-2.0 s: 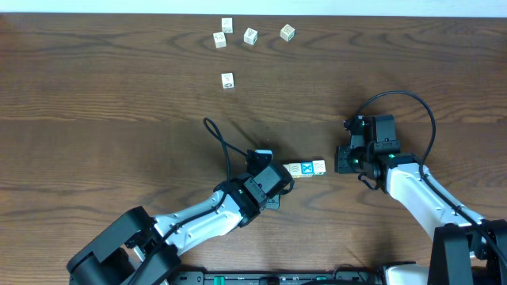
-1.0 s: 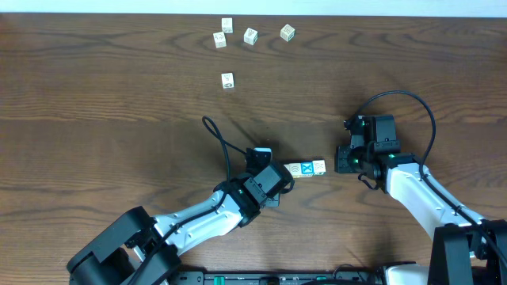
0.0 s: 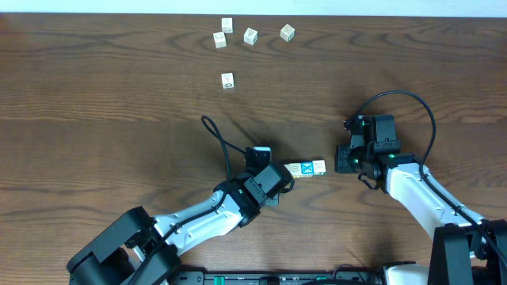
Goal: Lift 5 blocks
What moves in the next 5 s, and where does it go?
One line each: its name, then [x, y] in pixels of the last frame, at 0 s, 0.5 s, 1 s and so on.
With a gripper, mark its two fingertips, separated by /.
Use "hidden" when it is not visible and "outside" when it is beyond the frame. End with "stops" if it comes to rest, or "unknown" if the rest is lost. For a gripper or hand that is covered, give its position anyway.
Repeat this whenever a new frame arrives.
robot's left gripper: [264, 180]/[266, 180] [265, 179]/[266, 179] [268, 182]/[269, 182] [270, 185]/[272, 185] [254, 168]/[255, 168] [254, 169]/[255, 169] [251, 165]/[252, 165] [255, 165]/[256, 165] [256, 168]/[257, 168] [257, 170]/[258, 170] [258, 172]/[259, 172]
robot's right gripper: [340, 155]/[340, 155] [340, 155]/[340, 155] [340, 155]/[340, 155] [340, 155]/[340, 155] [337, 158]/[337, 158] [331, 170]/[331, 170] [322, 171]/[322, 171] [323, 171]/[323, 171] [323, 167]/[323, 167] [327, 166]/[327, 166] [322, 166]/[322, 166]

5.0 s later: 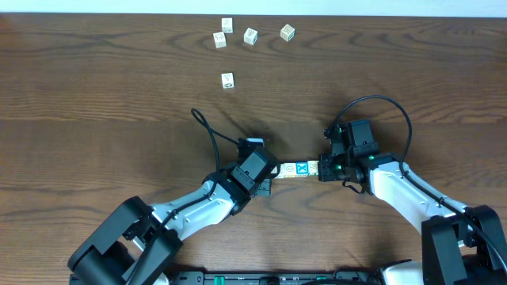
robot's right gripper: [322, 166]/[322, 166] [319, 167]/[319, 167] [318, 167]/[318, 167] [318, 166]/[318, 166] [318, 165]/[318, 165] [317, 165]/[317, 165] [317, 164]/[317, 164] [316, 164]/[316, 164] [313, 165]/[313, 165] [313, 168]/[313, 168] [313, 171]/[313, 171]

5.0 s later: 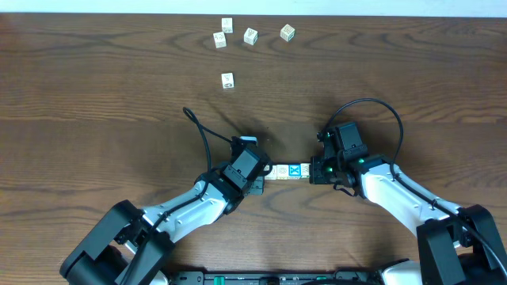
white block with spiral drawing: [270, 172] [270, 171] [271, 171] [271, 170] [270, 171] [269, 169] [270, 167] [270, 166] [270, 164] stops
white block with circle drawing: [282, 172] [282, 171] [283, 171] [283, 170] [282, 170] [282, 169] [282, 167] [283, 165] [283, 163] stops
block with blue X: [294, 171] [294, 170] [294, 170] [295, 169] [294, 169] [294, 168] [294, 166] [295, 164] stops
white block with line drawing: [306, 171] [306, 170] [306, 170] [307, 169] [306, 169] [306, 168] [306, 166] [307, 164] stops
robot's left gripper: [252, 170]/[253, 170] [252, 168]/[253, 168] [253, 168]/[254, 168] [254, 168]/[255, 168] [253, 168]/[254, 168] [252, 165]/[253, 165] [251, 165]/[253, 165] [253, 162]/[254, 162] [253, 162]/[254, 162] [253, 158]/[255, 158] [253, 156]/[254, 156]

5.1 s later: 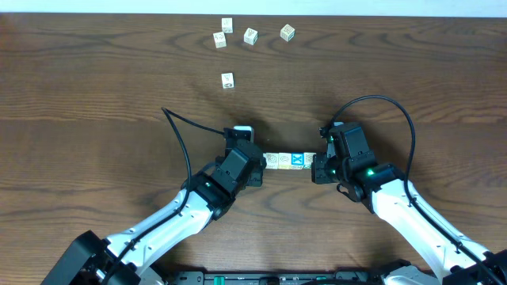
white picture block: hidden hidden hidden [257, 159] [257, 158] [257, 156] [257, 154] [258, 152] stops
white block with spiral drawing: [272, 161] [272, 160] [271, 159] [270, 158] [270, 157] [269, 155] [270, 153] [271, 151] stops
white block with circle drawing: [284, 161] [284, 160] [284, 159] [283, 157] [283, 156] [282, 153] [283, 152] [284, 150] stops
block with blue X: [297, 161] [297, 160] [296, 158] [295, 156] [295, 155] [295, 152] [296, 150] stops
white block with line drawing: [310, 161] [310, 159] [309, 157] [308, 155] [308, 154] [308, 151] [309, 149] stops
robot's left gripper: [253, 156]/[254, 156] [253, 156]/[254, 156] [253, 156]/[254, 156] [251, 154]/[252, 154] [251, 154]/[252, 154] [251, 151]/[252, 151] [251, 150]/[252, 150] [252, 147]/[254, 147] stops
robot's right gripper: [315, 163]/[315, 163] [315, 162]/[315, 162] [315, 161]/[315, 161] [314, 156]/[314, 156] [314, 155]/[314, 155] [314, 153]/[314, 153] [316, 150]/[316, 150] stops

